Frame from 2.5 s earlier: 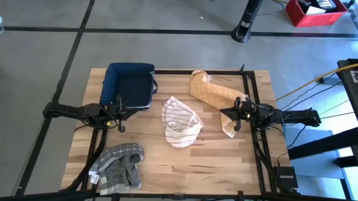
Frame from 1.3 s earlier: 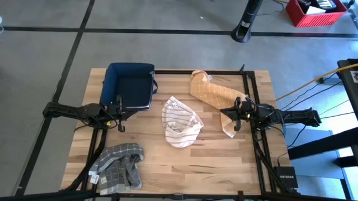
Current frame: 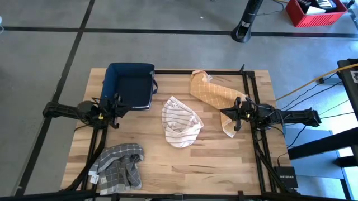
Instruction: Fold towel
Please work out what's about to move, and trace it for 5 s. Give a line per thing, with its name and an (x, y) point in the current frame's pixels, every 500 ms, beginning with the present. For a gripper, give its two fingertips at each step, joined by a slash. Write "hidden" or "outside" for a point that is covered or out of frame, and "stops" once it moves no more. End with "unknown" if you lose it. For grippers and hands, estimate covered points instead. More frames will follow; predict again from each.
robot's left gripper: (133, 106)/(133, 107) (148, 114)/(147, 114) (168, 120)/(168, 121) (180, 109)/(182, 117) (175, 90)/(178, 96) (172, 96)/(174, 102) (176, 102)/(176, 103) (177, 105)/(177, 105) (174, 103)/(174, 104) stops
robot's right gripper: (220, 111)/(220, 110) (220, 110)/(220, 110) (221, 109)/(221, 108) (222, 107)/(222, 106) (221, 108)/(221, 106) (221, 108)/(221, 106) (221, 108)/(221, 106) (223, 108)/(223, 106) (207, 118)/(207, 113) (182, 132)/(181, 127) (177, 126)/(176, 122)

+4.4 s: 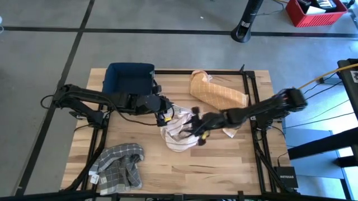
white striped towel: (181, 128) (180, 127) (179, 127) (184, 128) (191, 129) (190, 125) (191, 126) (192, 128) (192, 128) (193, 127) (194, 125)
robot's left gripper: (174, 104)/(174, 104) (174, 103)/(174, 104) (173, 105)/(173, 105) (168, 99)/(169, 100) (162, 75)/(162, 76) (168, 95)/(168, 96) (178, 106)/(178, 107) (181, 108)/(181, 109) (181, 111)/(181, 112) (168, 115)/(168, 121) (163, 125)/(163, 131)
robot's right gripper: (184, 131)/(183, 125) (179, 126)/(177, 122) (177, 126)/(177, 125) (202, 137)/(202, 137) (226, 133)/(226, 133) (232, 133)/(233, 129) (199, 122)/(200, 113) (179, 114)/(182, 106) (179, 111)/(180, 110) (189, 104)/(189, 104) (203, 104)/(203, 104)

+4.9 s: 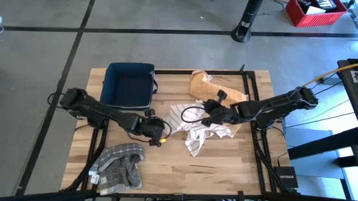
robot's left gripper: (161, 124)/(162, 130) (162, 134)/(162, 139) (170, 129)/(170, 135) (171, 121)/(171, 126) (168, 124)/(168, 125) (159, 124)/(159, 124) (158, 118)/(158, 118) (170, 127)/(170, 128) (153, 125)/(154, 131) (149, 122)/(150, 127) (152, 120)/(152, 120)
robot's right gripper: (202, 103)/(202, 103) (208, 107)/(208, 106) (207, 107)/(208, 107) (207, 108)/(207, 108) (207, 108)/(207, 108) (208, 104)/(208, 103) (209, 105)/(210, 105) (216, 111)/(216, 111) stops

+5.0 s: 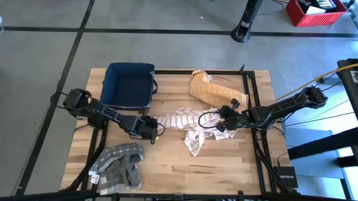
white striped towel: (194, 127) (193, 124) (190, 103) (189, 85) (193, 76) (190, 82) (191, 91) (189, 94) (188, 126) (187, 132) (188, 122)
robot's left gripper: (152, 120)/(152, 120) (150, 114)/(150, 114) (140, 86)/(140, 86) (124, 45)/(124, 45) (120, 29)/(120, 29) (134, 58)/(134, 58) (133, 56)/(133, 56) (137, 70)/(137, 70) (136, 132)/(136, 132) (116, 116)/(116, 117) (116, 70)/(116, 70)
robot's right gripper: (216, 111)/(216, 111) (213, 101)/(213, 101) (227, 79)/(227, 79) (257, 47)/(257, 47) (266, 36)/(266, 36) (248, 60)/(249, 60) (245, 46)/(245, 46) (241, 58)/(241, 57) (236, 111)/(236, 111) (261, 90)/(261, 90) (262, 70)/(262, 70)

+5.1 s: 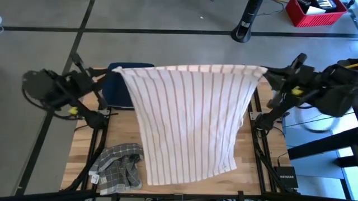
white striped towel: (189, 120) (187, 121) (186, 127) (186, 133) (186, 138) (187, 138) (187, 139) (187, 139) (187, 139) (187, 138) (186, 127)
robot's left gripper: (117, 70)/(117, 70) (125, 80)/(125, 80) (132, 91)/(133, 91) (138, 102)/(138, 103) (142, 116)/(142, 116) (145, 120)/(145, 120) (145, 120)/(145, 121) (145, 120)/(145, 121) (145, 120)/(145, 121) (146, 114)/(146, 114) (144, 95)/(145, 95)
robot's right gripper: (259, 69)/(259, 69) (238, 75)/(238, 75) (231, 82)/(231, 82) (219, 99)/(219, 99) (216, 113)/(216, 113) (213, 123)/(213, 123) (216, 130)/(218, 126) (213, 128)/(212, 121) (211, 125)/(210, 123) (218, 104)/(219, 103) (228, 75)/(228, 74)

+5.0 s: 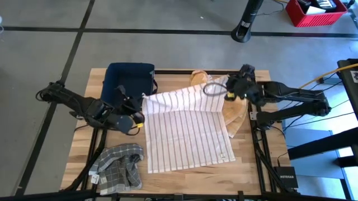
white striped towel: (186, 127) (186, 124) (187, 129) (187, 133) (187, 137) (188, 140) (190, 136) (189, 140) (187, 132) (187, 131) (187, 137)
robot's left gripper: (144, 95)/(145, 95) (148, 92)/(148, 92) (145, 112)/(145, 113) (140, 102)/(140, 102) (141, 116)/(141, 116) (142, 137)/(142, 137) (142, 134)/(142, 134) (144, 142)/(144, 142) (139, 117)/(139, 117) (142, 102)/(142, 102) (144, 136)/(144, 136)
robot's right gripper: (228, 75)/(228, 74) (226, 69)/(226, 69) (227, 97)/(227, 97) (230, 81)/(231, 80) (227, 95)/(227, 95) (232, 108)/(232, 108) (235, 87)/(235, 87) (229, 119)/(229, 119) (230, 102)/(230, 102) (228, 97)/(228, 97) (229, 127)/(229, 127)

